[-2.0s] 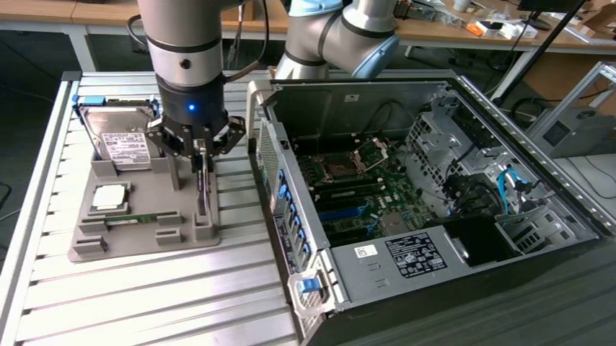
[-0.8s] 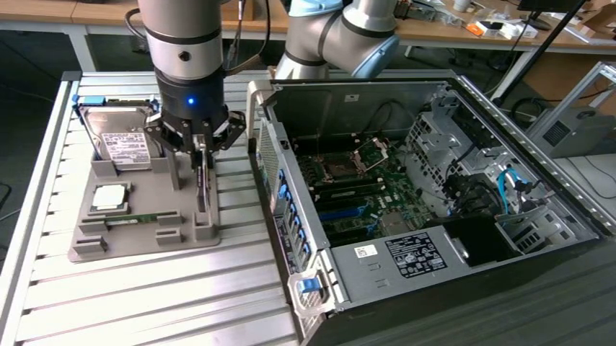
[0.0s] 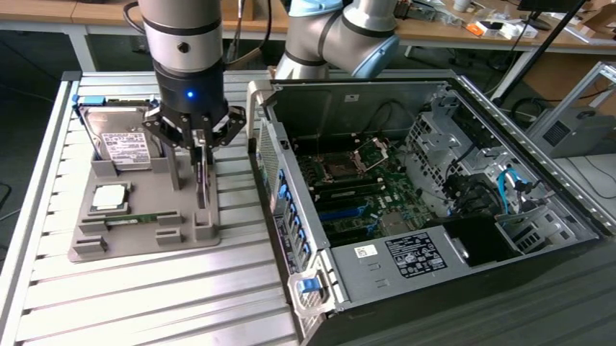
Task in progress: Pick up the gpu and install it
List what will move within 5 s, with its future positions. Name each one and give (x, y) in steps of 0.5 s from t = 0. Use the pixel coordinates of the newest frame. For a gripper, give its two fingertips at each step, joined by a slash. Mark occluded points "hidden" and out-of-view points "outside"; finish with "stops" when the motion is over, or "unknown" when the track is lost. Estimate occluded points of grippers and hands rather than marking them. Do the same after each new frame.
graphics card: (202, 173) (201, 171) (201, 169) (201, 167) (201, 165) (201, 163) stops
black two-finger gripper: (195, 164)/(209, 163) (194, 162)/(208, 161) (194, 161)/(208, 160) (194, 159)/(208, 158) (193, 157)/(208, 156) (193, 155)/(208, 154) stops

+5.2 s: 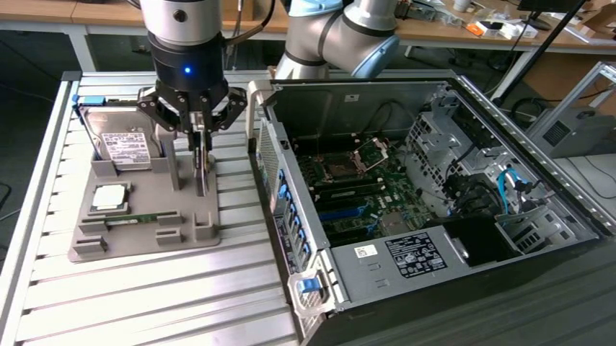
graphics card: (200, 159) (200, 157) (200, 156) (200, 155) (200, 152) (200, 150) (199, 147) (199, 145) (199, 143) stops
black two-finger gripper: (193, 150)/(208, 149) (193, 149)/(208, 148) (193, 147)/(207, 146) (192, 146)/(207, 145) (192, 144)/(207, 143) (192, 141)/(207, 140) (192, 138)/(207, 138) (192, 136)/(207, 135) (191, 134)/(207, 133) stops

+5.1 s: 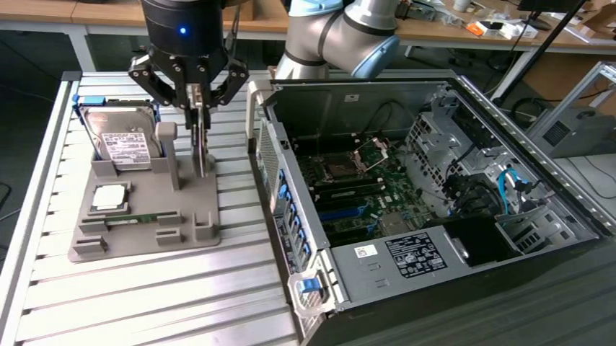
graphics card: (199, 137) (199, 135) (199, 133) (198, 131) (198, 129) (198, 126) (198, 123) (197, 120) (197, 117) (197, 114) (196, 110)
black two-finger gripper: (191, 129)/(206, 128) (191, 127)/(206, 126) (190, 125)/(206, 124) (190, 122)/(206, 122) (189, 120)/(206, 119) (189, 117)/(206, 116) (189, 114)/(205, 113) (189, 111)/(205, 110) (188, 107)/(205, 106) (188, 104)/(204, 103) (188, 101)/(204, 100)

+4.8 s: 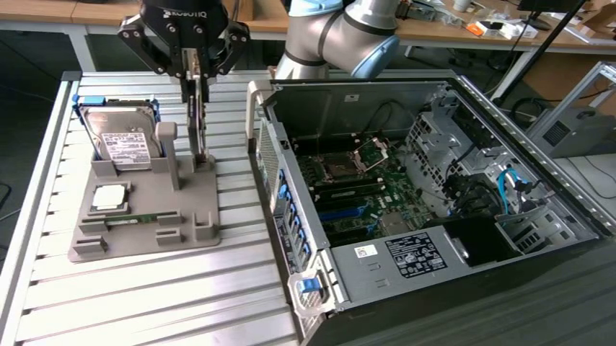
graphics card: (196, 111) (196, 108) (196, 105) (195, 103) (195, 103) (199, 103) (205, 103) (212, 105) (220, 106) (228, 108) (235, 109)
black two-finger gripper: (188, 102)/(204, 101) (187, 99)/(204, 98) (187, 96)/(204, 95) (187, 93)/(204, 92) (187, 93)/(204, 92) (190, 93)/(207, 92) (195, 94)/(212, 93) (203, 95)/(220, 94) (211, 97)/(228, 96) (219, 98)/(236, 97) (226, 100)/(242, 99)

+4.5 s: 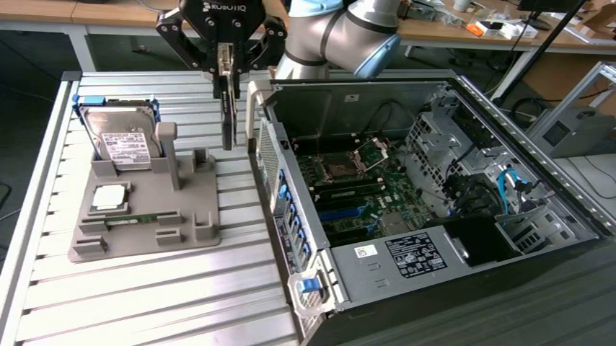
graphics card: (228, 108) (235, 109) (242, 111) (249, 113) (255, 115) (260, 115) (265, 116) (269, 117) (274, 117) (279, 117) (283, 117)
black two-finger gripper: (219, 98)/(236, 97) (226, 100)/(242, 99) (232, 101)/(248, 101) (238, 103)/(254, 102) (244, 104)/(260, 104) (249, 105)/(265, 105) (254, 105)/(270, 105) (259, 106)/(275, 106) (264, 107)/(280, 107) (269, 107)/(285, 107) (273, 107)/(289, 107)

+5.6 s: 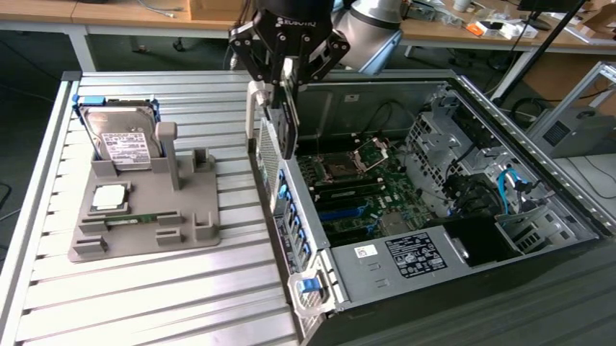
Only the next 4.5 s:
graphics card: (288, 117) (293, 117) (297, 117) (302, 117) (308, 117) (311, 117) (314, 117) (318, 117) (322, 117) (326, 117)
black two-finger gripper: (277, 107)/(294, 107) (282, 107)/(298, 107) (287, 107)/(303, 107) (292, 107)/(308, 107) (297, 107)/(314, 107) (300, 107)/(317, 107) (304, 107)/(320, 107) (308, 107)/(324, 107) (312, 107)/(328, 107) (316, 107)/(331, 107)

